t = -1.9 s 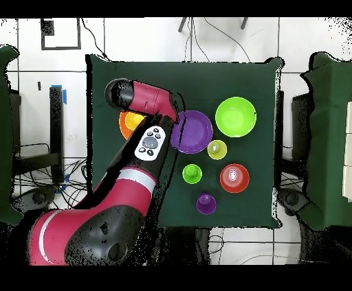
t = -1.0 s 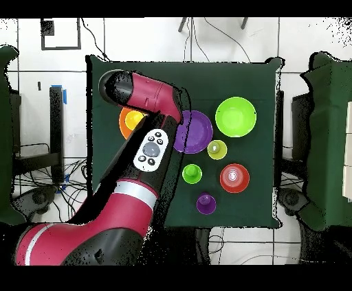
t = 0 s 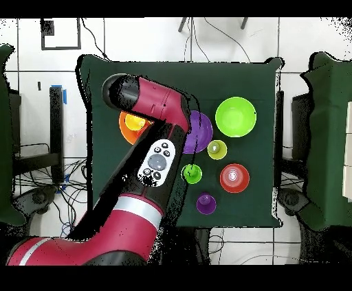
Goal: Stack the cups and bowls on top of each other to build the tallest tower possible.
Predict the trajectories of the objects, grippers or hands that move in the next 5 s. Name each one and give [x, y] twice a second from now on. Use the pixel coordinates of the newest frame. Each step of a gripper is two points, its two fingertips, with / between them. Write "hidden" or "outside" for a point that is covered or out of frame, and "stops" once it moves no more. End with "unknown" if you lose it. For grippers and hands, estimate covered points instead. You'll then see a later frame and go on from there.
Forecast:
gripper: [147, 87]/[153, 97] [152, 89]/[158, 99] [158, 92]/[165, 102] [161, 95]/[167, 105] [159, 99]/[165, 109] [155, 100]/[161, 109] [155, 100]/[161, 109] [156, 101]/[162, 110] [157, 102]/[163, 111] stops

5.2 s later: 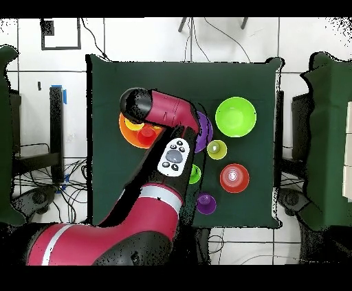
gripper: [156, 105]/[162, 114] [157, 114]/[163, 123] [159, 119]/[165, 127] [159, 119]/[166, 127] [159, 119]/[166, 127] [159, 119]/[166, 127] [162, 119]/[169, 127] stops

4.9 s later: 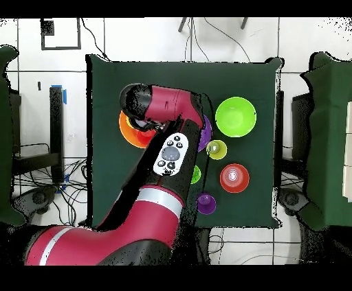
gripper: [163, 121]/[170, 129] [160, 113]/[167, 121] [158, 110]/[165, 118] [159, 114]/[165, 122] [159, 114]/[166, 122] [158, 119]/[165, 127] [158, 127]/[164, 134] [157, 129]/[164, 136] [157, 128]/[164, 136] [157, 127]/[164, 134] [157, 123]/[163, 130]

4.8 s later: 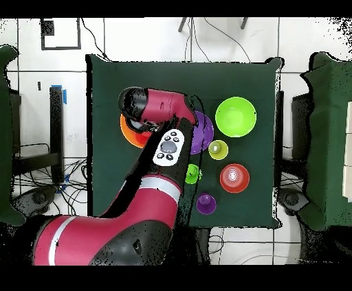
gripper: [157, 123]/[163, 131] [156, 119]/[163, 127] [164, 108]/[170, 117] [187, 98]/[193, 109] [214, 89]/[220, 100] [215, 85]/[221, 95] [204, 86]/[211, 95] [199, 91]/[205, 100] [197, 91]/[204, 99] [195, 88]/[202, 96] [191, 89]/[197, 98]

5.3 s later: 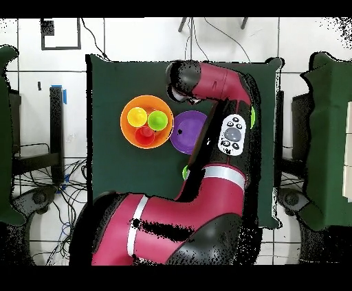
gripper: [190, 89]/[196, 98] [189, 92]/[196, 101] [188, 98]/[195, 106] [186, 106]/[192, 114] [186, 109]/[192, 117] [188, 109]/[194, 117] [187, 110]/[193, 118] [189, 110]/[195, 119] [194, 112]/[200, 120] stops

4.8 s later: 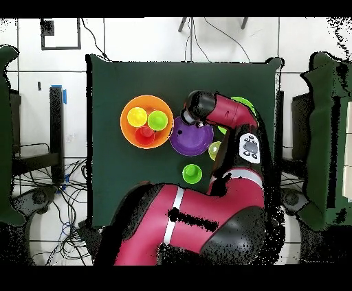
purple plate: [191, 134] [191, 135] [191, 135] [191, 135] [197, 137] [198, 136] [199, 136] [201, 137] [205, 138] stops

